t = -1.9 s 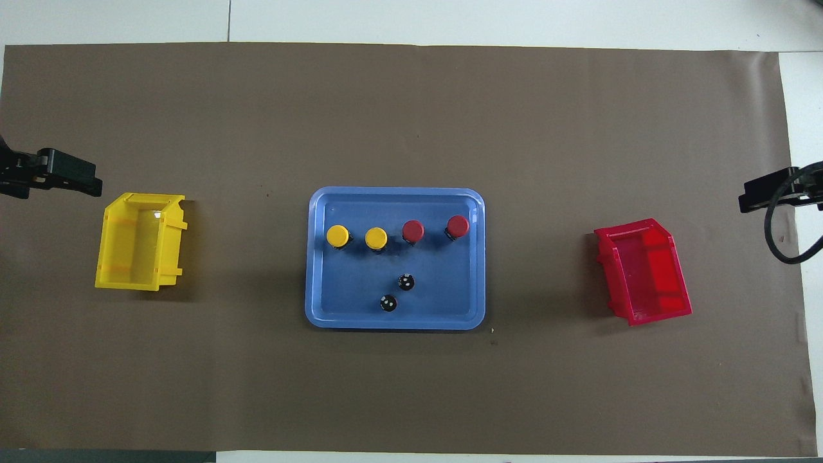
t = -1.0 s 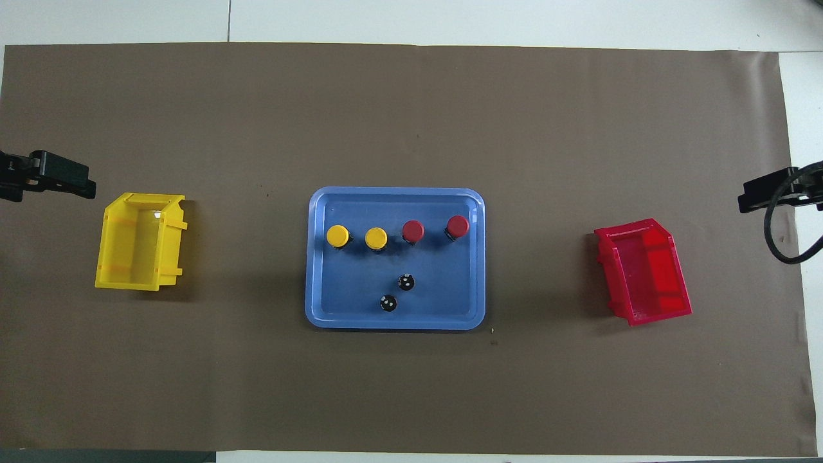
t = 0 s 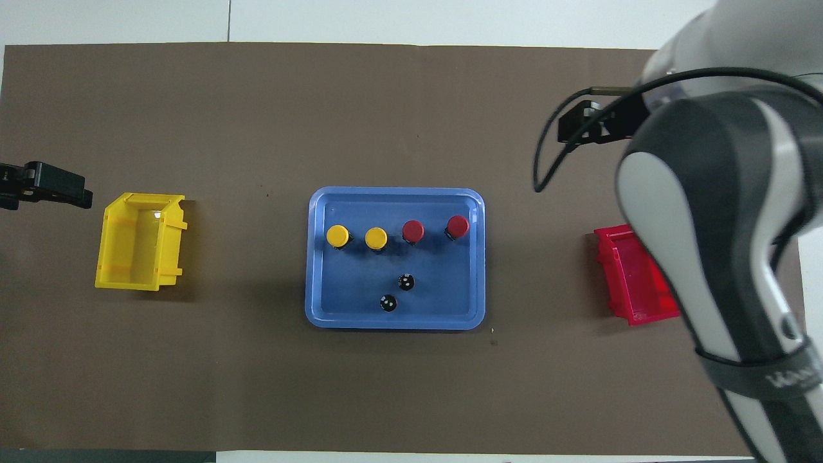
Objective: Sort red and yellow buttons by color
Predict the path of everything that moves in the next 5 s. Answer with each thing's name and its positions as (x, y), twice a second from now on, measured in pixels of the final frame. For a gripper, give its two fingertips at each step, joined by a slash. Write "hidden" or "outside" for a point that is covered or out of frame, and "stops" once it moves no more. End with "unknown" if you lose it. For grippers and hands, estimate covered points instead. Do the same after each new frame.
red push button: (457, 228) (457, 228) (457, 228) hidden hidden (485, 208) (586, 223) (664, 250) (659, 271) (647, 284) (646, 288)
robot's left gripper: (83, 199)/(13, 201) (100, 186)/(31, 188) (221, 195)/(160, 201) (274, 208)/(218, 215) (318, 219)/(270, 228) (343, 227)/(300, 236) (353, 235)/(312, 242) (352, 235)/(314, 242) (352, 235)/(316, 242) (352, 234)/(318, 241) (348, 233)/(323, 238)
robot's right gripper: (640, 148)/(572, 144) (511, 166)/(459, 160) (487, 203)/(441, 200) (478, 217)/(439, 216) (469, 220)/(448, 220) (471, 216)/(450, 216) (609, 191)/(585, 194) (688, 245)/(665, 249) (671, 263)/(650, 266) (660, 274)/(639, 276) (660, 278)/(636, 282)

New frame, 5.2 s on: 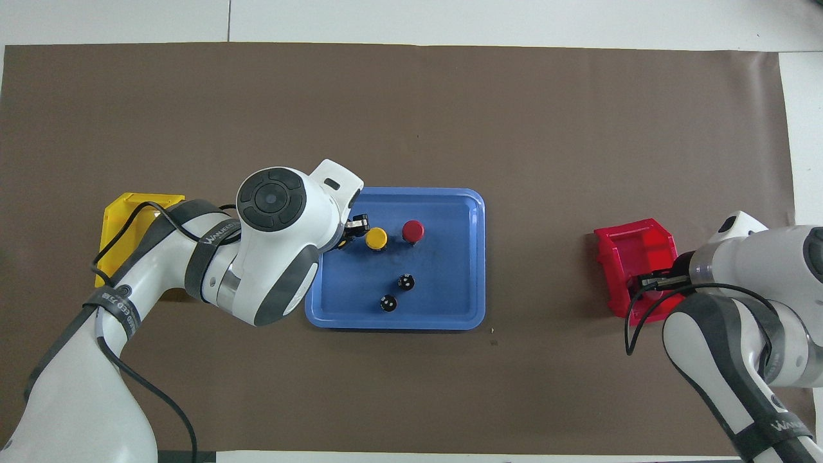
yellow push button: (339, 237) (327, 239) (252, 236) (152, 224) (128, 239) (134, 247) stops
red push button: (413, 232) (413, 232) (413, 232) hidden hidden hidden hidden hidden hidden (601, 207) (648, 228)
robot's left gripper: (346, 233)/(325, 238) (339, 235)/(318, 240) (257, 225)/(233, 231) (137, 211)/(112, 215) (111, 234)/(89, 230) (123, 245)/(103, 239) (129, 249)/(109, 242) (134, 250)/(115, 243) (134, 254)/(115, 247) (135, 254)/(114, 247) (135, 253)/(105, 244)
robot's right gripper: (661, 276)/(636, 280) (659, 243)/(631, 248) (530, 184)/(490, 184) (422, 195)/(384, 193) (429, 210)/(391, 209) (433, 221)/(396, 220) (430, 228)/(397, 227) (425, 231)/(398, 231) (450, 205)/(428, 205) (638, 208)/(613, 211) (660, 225)/(638, 227)

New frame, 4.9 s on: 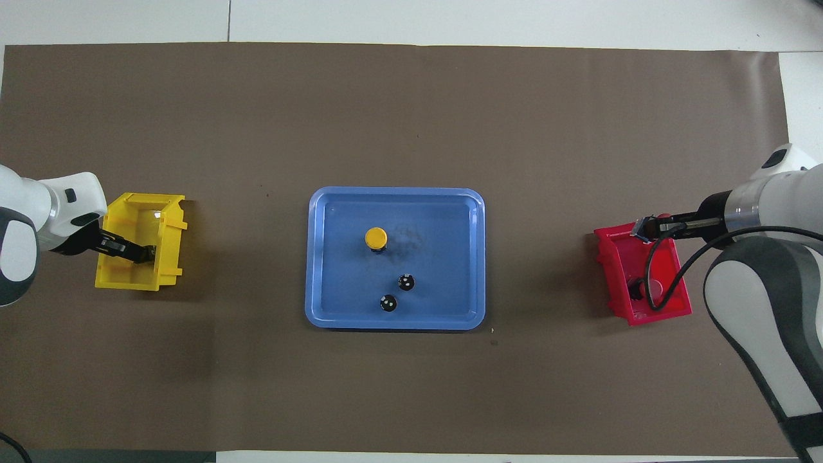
yellow push button: (375, 239) (375, 239) (375, 239) (375, 239) (375, 239) (375, 239) (370, 237) (259, 229) (149, 222) (116, 217) (133, 216)
red push button: (653, 228) (638, 230) (640, 233) (639, 236) (638, 239) (639, 248) (639, 251) (635, 265) (633, 273) stops
robot's left gripper: (138, 253)/(109, 244) (168, 240)/(127, 234) (310, 225)/(258, 230) (396, 224)/(346, 233) (395, 225)/(352, 233) (391, 231)/(357, 238) (378, 228)/(358, 233) (293, 223)/(269, 228) (125, 211)/(101, 213) (119, 209)/(96, 210) (134, 210)/(113, 212)
robot's right gripper: (670, 227)/(647, 229) (654, 227)/(634, 230) (655, 233)/(635, 236) (655, 238)/(635, 241) (656, 244)/(636, 247) (655, 252)/(635, 255) (654, 255)/(635, 257) (666, 250)/(633, 254) (707, 220)/(660, 227) (782, 211)/(719, 220) outside/(752, 204)

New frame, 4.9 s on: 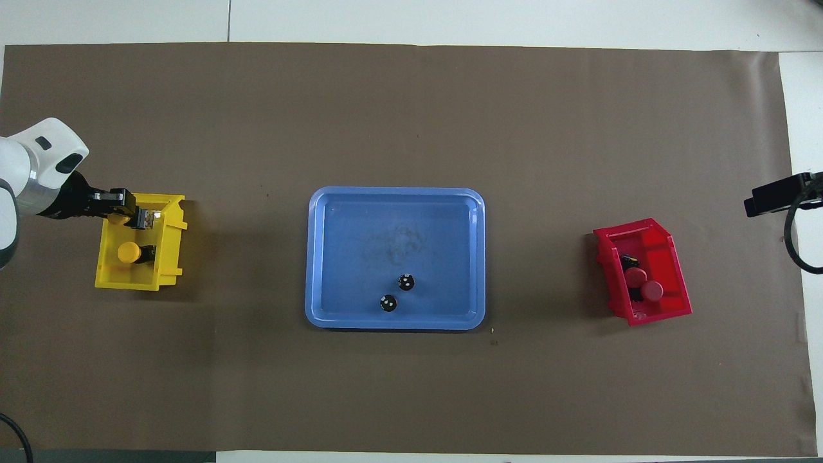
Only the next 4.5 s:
robot's left gripper: (132, 210)/(110, 211) (144, 211)/(123, 212) (144, 209)/(124, 211) (147, 207)/(122, 209) (146, 205)/(119, 207) (128, 195)/(86, 197) (90, 174)/(33, 176) (61, 185)/outside (38, 209)/outside (66, 208)/outside

